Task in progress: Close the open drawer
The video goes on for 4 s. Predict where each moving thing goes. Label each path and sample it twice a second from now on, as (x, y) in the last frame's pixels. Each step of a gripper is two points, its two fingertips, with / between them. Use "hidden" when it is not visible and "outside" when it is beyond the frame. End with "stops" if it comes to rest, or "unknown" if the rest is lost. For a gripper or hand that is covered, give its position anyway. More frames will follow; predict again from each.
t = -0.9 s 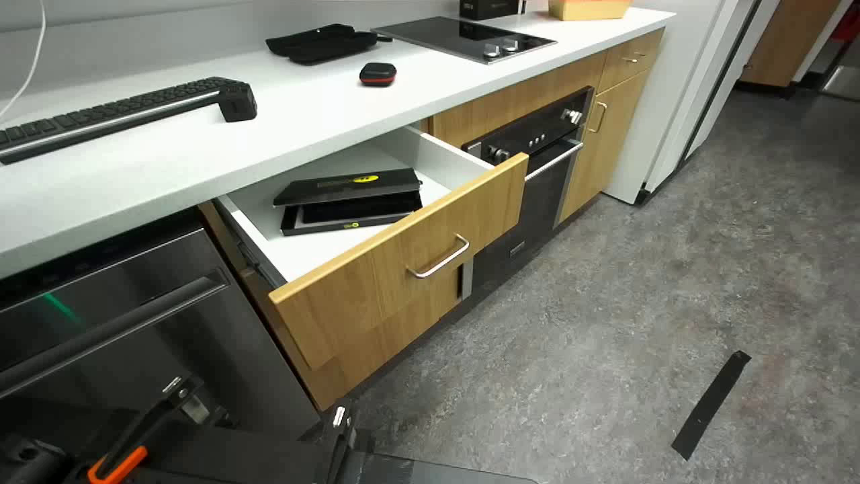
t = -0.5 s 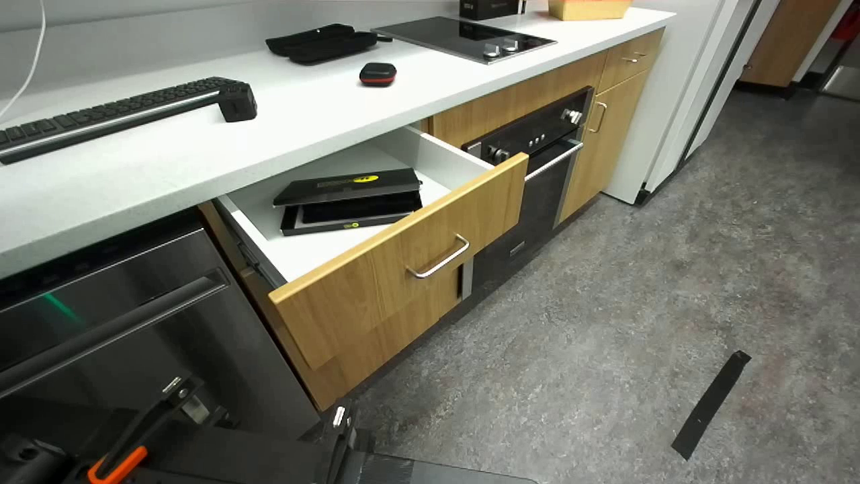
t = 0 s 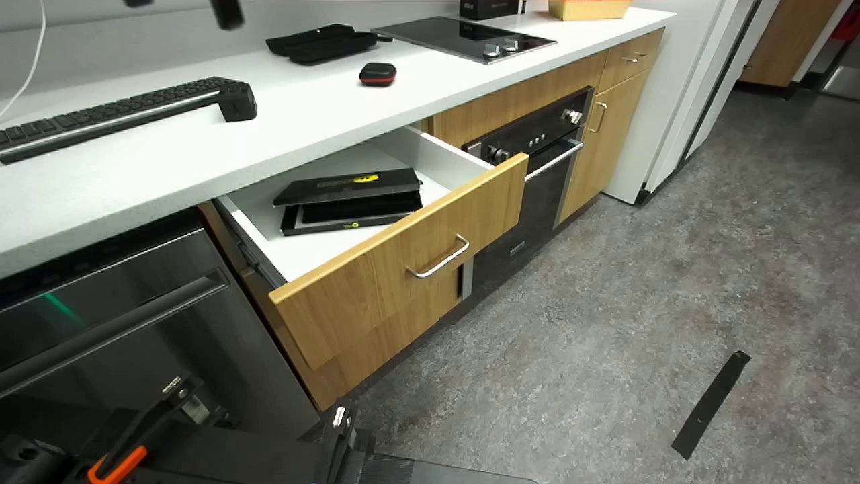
wooden drawer with metal handle: (379, 235) (379, 235) (379, 235) (379, 235) (379, 235) (379, 235) (379, 235) (372, 231) (332, 200)
black robot gripper: (138, 3)/(231, 26) (332, 101)/(403, 129) (356, 112)/(425, 139) (395, 143)/(459, 168) (454, 191)/(508, 214) (512, 239)/(558, 260) (515, 246)/(559, 268) (480, 259)/(517, 284) (421, 227)/(450, 250)

